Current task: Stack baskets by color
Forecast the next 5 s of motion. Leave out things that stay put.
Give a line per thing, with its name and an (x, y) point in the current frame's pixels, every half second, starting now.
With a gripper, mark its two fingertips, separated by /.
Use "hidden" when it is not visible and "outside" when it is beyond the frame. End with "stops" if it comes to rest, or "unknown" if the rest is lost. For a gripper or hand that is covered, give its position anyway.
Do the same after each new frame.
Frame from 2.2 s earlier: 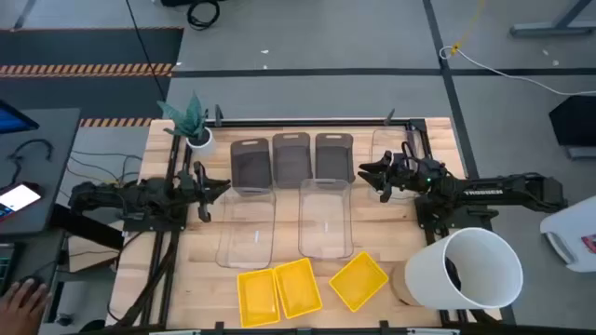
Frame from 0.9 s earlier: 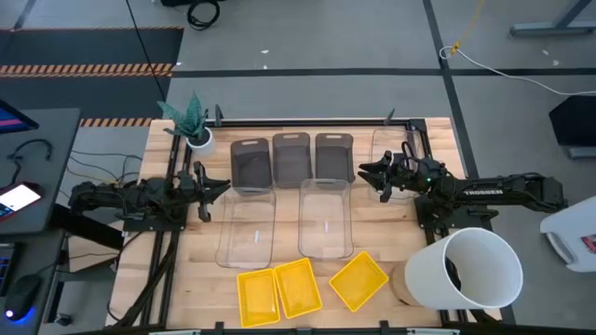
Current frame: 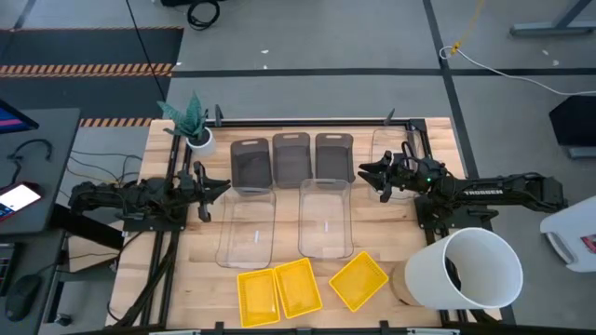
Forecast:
robot's right gripper: (358, 171)/(358, 165) (358, 171)/(358, 165) (358, 170)/(359, 164) (364, 158)/(366, 150) (345, 166)/(346, 158) (323, 174)/(324, 166) (318, 180)/(320, 172) (314, 188)/(313, 179) (307, 186)/(307, 177) (308, 185)/(307, 175) (311, 187)/(310, 180)

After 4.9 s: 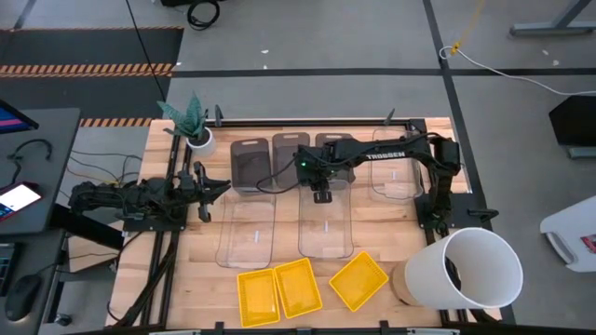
clear plastic bin: (325, 219) (326, 218) (323, 213) (331, 205) (353, 181) (379, 160) (396, 153) (401, 163) (391, 177) (390, 185) (390, 185)
clear plastic bin: (396, 165) (396, 165) (396, 165) (396, 165) (396, 165) (396, 165) (396, 166) (397, 167) (390, 181) stops
robot's right gripper: (311, 187)/(310, 179) (311, 185)/(311, 184) (308, 175)/(308, 175) (316, 164)/(316, 164) (341, 139)/(341, 138) (367, 107)/(367, 107) (384, 109)/(384, 108) (387, 125)/(387, 125) (378, 140)/(378, 140) (378, 146)/(379, 139) (358, 139)/(360, 131)

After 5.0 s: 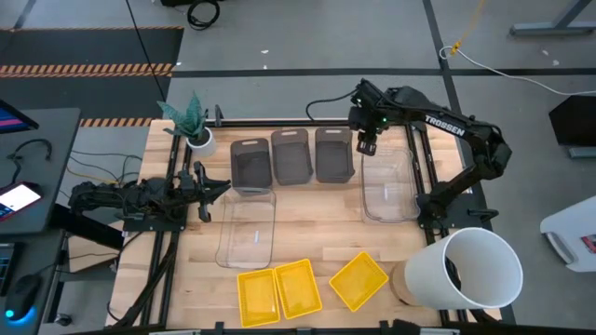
gray basket: (334, 155) (334, 155) (334, 155) (334, 155) (334, 155) (335, 156) (333, 146) (318, 137) (296, 133) (294, 140) (311, 149)
gray basket: (292, 156) (292, 156) (292, 156) (292, 156) (292, 156) (292, 156) (292, 156) (292, 156) (292, 156) (292, 156) (307, 159)
robot's right gripper: (358, 139)/(360, 131) (340, 157)/(342, 148) (332, 177)/(333, 168) (326, 181)/(327, 171) (327, 186)/(328, 176) (330, 186)/(331, 182) (332, 177)/(332, 177) (316, 161)/(316, 161) (291, 166)/(291, 166) (292, 173)/(292, 173) (307, 181)/(307, 181)

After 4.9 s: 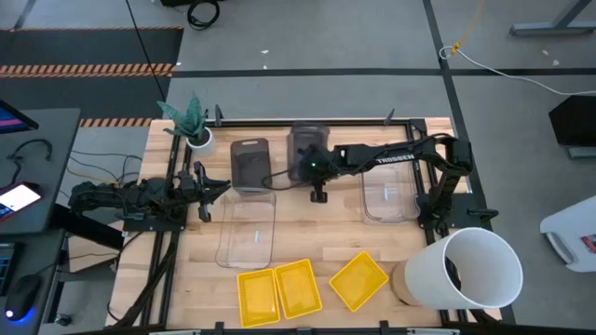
robot's left gripper: (230, 183)/(231, 186) (230, 183)/(231, 186) (230, 183)/(231, 186) (230, 183)/(231, 186) (230, 183)/(231, 186) (230, 180)/(230, 182) (235, 186)/(236, 188) (237, 180)/(241, 186) (246, 174)/(251, 183) (250, 181)/(253, 189) (249, 182)/(251, 191)
robot's right gripper: (305, 180)/(305, 180) (314, 182)/(314, 182) (313, 184)/(314, 178) (302, 175)/(302, 169) (299, 170)/(299, 163) (314, 160)/(315, 153) (318, 159)/(319, 152) (318, 160)/(319, 153) (318, 163)/(319, 156) (318, 168)/(318, 160) (318, 169)/(318, 162)

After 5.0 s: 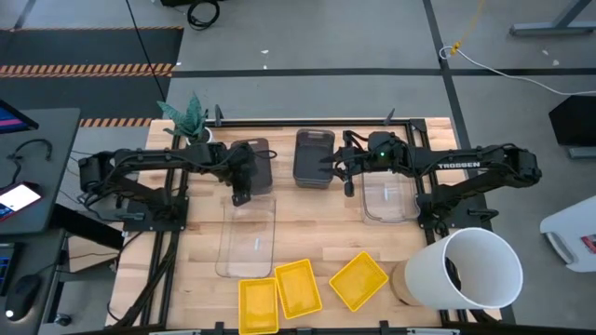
gray basket: (251, 167) (251, 167) (250, 163) (262, 147) (284, 126) (312, 140) (309, 148) (307, 152) (306, 151) stops
robot's left gripper: (249, 182)/(251, 191) (250, 187)/(251, 195) (253, 187)/(253, 187) (261, 169)/(261, 169) (282, 156)/(282, 156) (306, 168)/(306, 168) (300, 176)/(300, 176) (298, 170)/(298, 179) (300, 173)/(300, 181) (295, 174)/(295, 175) (290, 179)/(290, 180)
robot's right gripper: (318, 169)/(318, 162) (318, 170)/(318, 163) (318, 170)/(318, 162) (321, 165)/(322, 158) (333, 159)/(335, 152) stops

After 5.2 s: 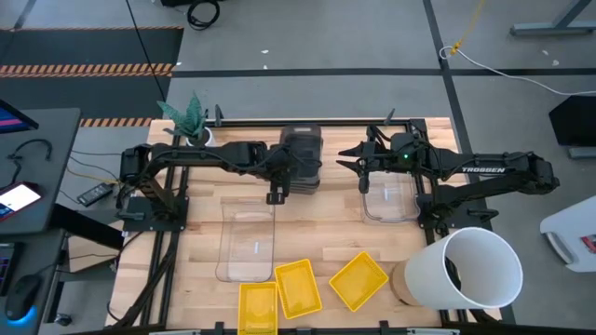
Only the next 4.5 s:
clear plastic bin: (246, 241) (246, 241) (246, 241) (246, 241) (246, 215) (246, 193) stops
robot's left gripper: (291, 179)/(291, 180) (286, 174)/(286, 184) (259, 190)/(259, 201) (247, 192)/(248, 203) (244, 170)/(245, 176) (243, 159)/(244, 163) (241, 191)/(242, 199) (222, 192)/(225, 199) (203, 203)/(206, 209) (223, 213)/(225, 219)
robot's right gripper: (336, 161)/(337, 154) (336, 161)/(337, 154) (336, 162)/(337, 154) (335, 163)/(337, 155) (335, 162)/(336, 155) (335, 162)/(336, 155) (317, 174)/(318, 167) (289, 187)/(289, 180) (281, 192)/(281, 185) (282, 195)/(281, 188)

